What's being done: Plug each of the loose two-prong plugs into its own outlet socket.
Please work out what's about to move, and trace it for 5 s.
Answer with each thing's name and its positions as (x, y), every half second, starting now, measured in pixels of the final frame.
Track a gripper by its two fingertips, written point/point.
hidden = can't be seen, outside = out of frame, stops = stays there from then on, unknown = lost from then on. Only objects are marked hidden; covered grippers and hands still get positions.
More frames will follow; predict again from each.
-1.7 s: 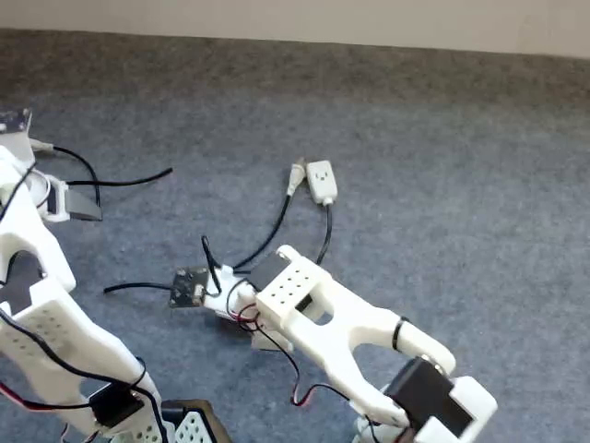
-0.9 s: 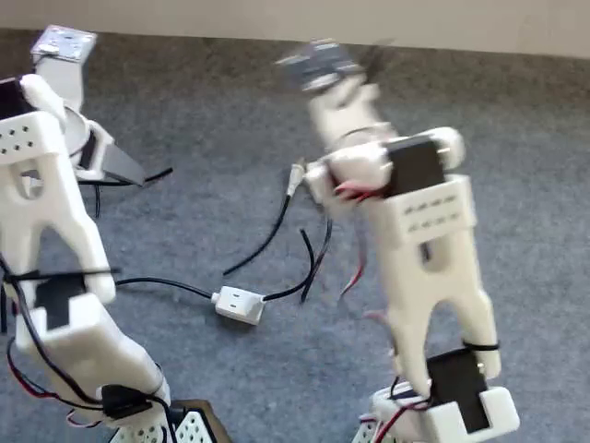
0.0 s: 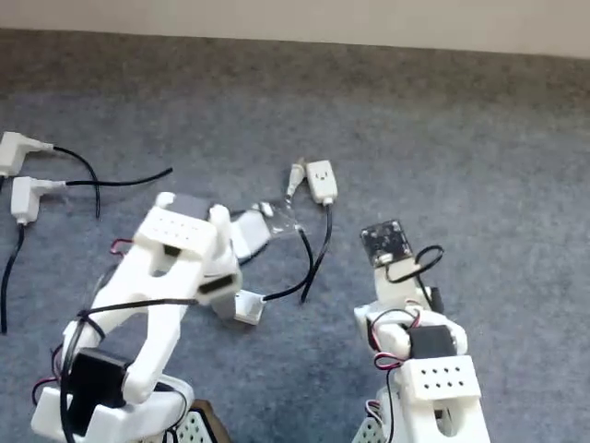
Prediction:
white socket with inserted plug: (240, 303) (238, 301) hidden (146, 189) (133, 190) (117, 192) stops
white socket with black cord: (322, 183) (322, 183) (322, 183) (322, 183) (322, 183) (322, 183) (322, 183) (322, 183) (322, 183) (316, 183) (305, 183)
left gripper: (227, 320)/(217, 277) (233, 320)/(232, 283) (186, 258)/(174, 232) (155, 206)/(133, 187) (148, 196)/(119, 180) (134, 190)/(96, 177) (143, 156)/(93, 147) (232, 112)/(173, 98) (334, 197)/(286, 168) (340, 218)/(291, 182) (322, 212)/(279, 176)
right gripper: (396, 309)/(433, 299) (403, 306)/(441, 298) (406, 305)/(444, 297) (402, 307)/(441, 299) (400, 309)/(439, 300) (400, 309)/(439, 300) (400, 309)/(439, 300) (400, 309)/(439, 300) (404, 309)/(443, 301) (409, 309)/(448, 304) (409, 309)/(448, 304)

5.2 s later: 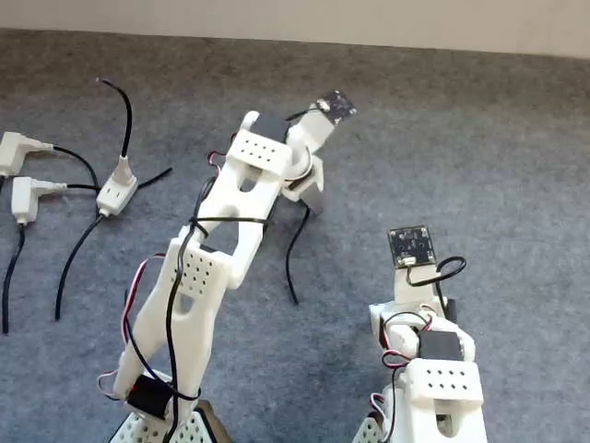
white socket with black cord: (302, 183) (268, 157) (268, 157) (271, 164) hidden (263, 192) (228, 249) (176, 303) (161, 317) (161, 317) (159, 323)
white two-prong plug with black cord: (282, 176) (255, 167) (255, 167) (255, 178) (255, 183) (255, 183) hidden (255, 183) stops
left gripper: (320, 213)/(277, 175) (275, 174)/(249, 155) (283, 166)/(254, 148) (284, 178)/(257, 159) (281, 179)/(256, 161) (275, 202)/(251, 182) (238, 265)/(213, 243) (184, 316)/(160, 293) (146, 286)/(106, 258) (171, 334)/(140, 303) (170, 340)/(147, 314)

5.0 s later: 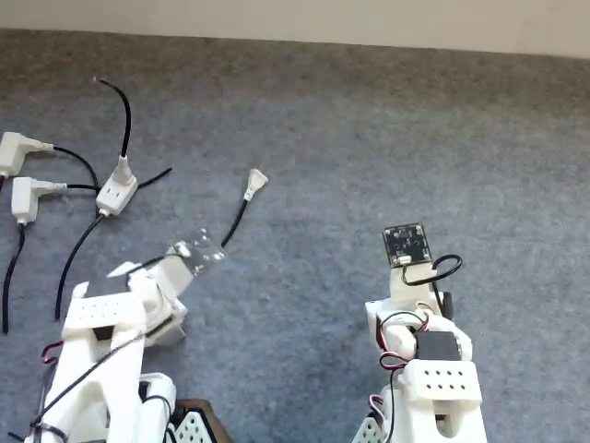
white socket with black cord: (159, 323) (200, 317) (241, 311) (274, 305) stops
white two-prong plug with black cord: (255, 183) (255, 183) (255, 183) (255, 183) hidden (255, 183) (257, 183) (289, 198) (358, 272) (361, 331) (361, 331)
left gripper: (170, 340)/(147, 314) (207, 333)/(192, 305) (245, 326)/(237, 296) (275, 314)/(271, 281) (275, 278)/(262, 244) (267, 230)/(248, 200) (263, 200)/(248, 182) (295, 207)/(284, 195) (363, 281)/(356, 266) (376, 349)/(365, 316) (251, 196)/(232, 183)
right gripper: (406, 306)/(444, 299) (406, 306)/(444, 299) (406, 306)/(444, 299) (406, 306)/(444, 299) (406, 306)/(444, 299) (406, 306)/(444, 299) (406, 306)/(444, 299) (437, 309)/(475, 310) (511, 334)/(548, 353) (529, 351)/(570, 375) (484, 312)/(525, 323)

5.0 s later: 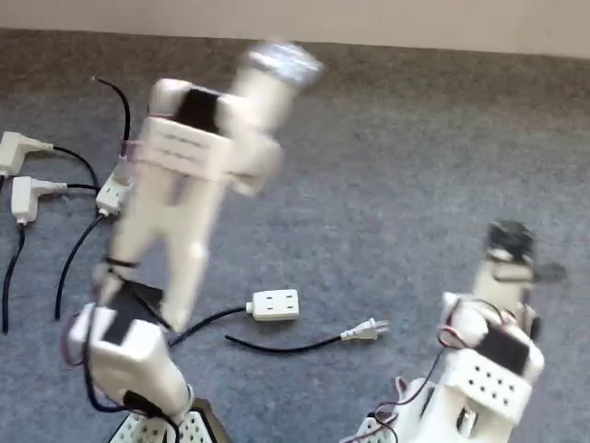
white socket with black cord: (274, 305) (274, 305) (274, 305) (274, 305) (273, 306) (272, 307) (269, 297) (265, 280) (260, 262) (270, 278) (280, 294)
white two-prong plug with black cord: (361, 331) (361, 331) (361, 331) (361, 331) (359, 330) (356, 328) (346, 311) (330, 284) (314, 257) (352, 264) (390, 271)
left gripper: (251, 196)/(232, 183) (100, 239)/(80, 227) (54, 275)/(35, 263) (51, 284)/(33, 272) (51, 286)/(33, 274) (51, 286)/(32, 274) (71, 273)/(49, 261) (105, 251)/(78, 239) (138, 229)/(106, 217) (184, 259)/(157, 242) (230, 289)/(207, 267)
right gripper: (484, 312)/(525, 323) (376, 343)/(381, 309) (363, 353)/(357, 311) (362, 344)/(358, 319) (359, 339)/(357, 320) (357, 337)/(355, 319) (344, 318)/(347, 303) (325, 288)/(335, 276) (305, 258)/(323, 250) (343, 264)/(361, 259) (381, 269)/(399, 267)

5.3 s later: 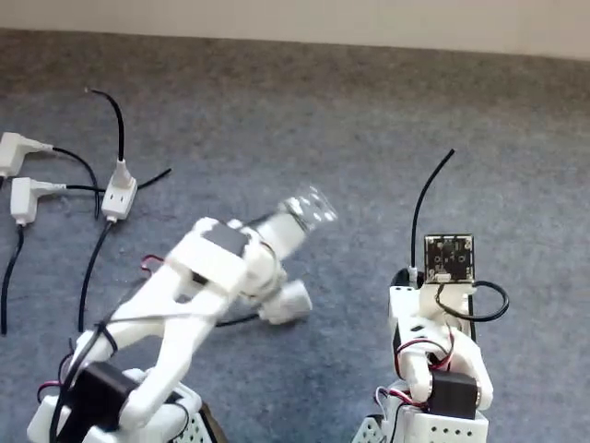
white socket with black cord: (286, 304) (283, 344) (278, 347) (278, 346) (283, 331) (292, 299) (301, 267) (305, 252) (303, 257) stops
white two-prong plug with black cord: (413, 275) (413, 275) (413, 275) (413, 275) (413, 275) (413, 275) (413, 275) (413, 275) (413, 275) (418, 255) (363, 216)
left gripper: (258, 306)/(238, 281) (249, 352)/(242, 315) (241, 368)/(248, 321) (257, 359)/(271, 322) (274, 346)/(285, 316) (285, 314)/(291, 284) (296, 283)/(297, 252) (300, 273)/(299, 234) (307, 253)/(293, 208) (307, 231)/(268, 189) (287, 268)/(244, 231)
right gripper: (404, 272)/(422, 272) (404, 272)/(422, 272) (404, 272)/(422, 272) (404, 272)/(422, 272) (404, 272)/(422, 272) (404, 272)/(422, 272) (404, 272)/(422, 272) (404, 272)/(422, 272) (404, 272)/(422, 272) (409, 250)/(427, 251) (353, 216)/(372, 216)

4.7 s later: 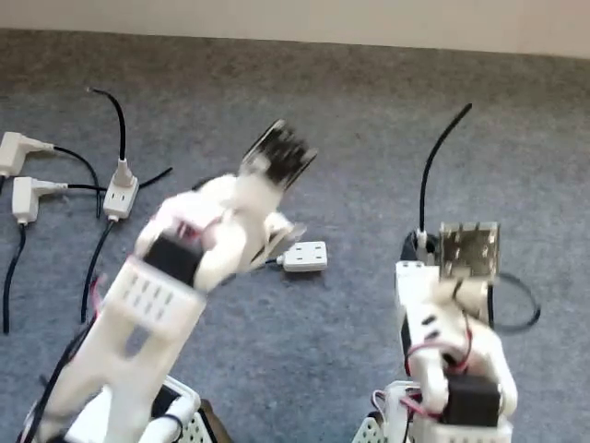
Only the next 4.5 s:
white two-prong plug with black cord: (421, 241) (340, 218) (289, 225) (281, 234) (298, 242) (303, 245) (309, 249) (321, 256) (351, 279) (351, 279)
left gripper: (303, 231)/(254, 189) (289, 276)/(249, 239) (291, 289)/(254, 251) (275, 269)/(234, 234) (275, 256)/(227, 227) (274, 256)/(226, 227) (272, 255)/(224, 226) (258, 241)/(208, 218) (239, 225)/(189, 209) (242, 227)/(193, 209)
right gripper: (412, 235)/(431, 236) (329, 218)/(348, 217) (278, 224)/(297, 220) (270, 233)/(290, 226) (284, 239)/(310, 222) (289, 244)/(314, 226) (294, 249)/(318, 230) (305, 258)/(332, 238) (358, 288)/(396, 269) (387, 300)/(424, 275)

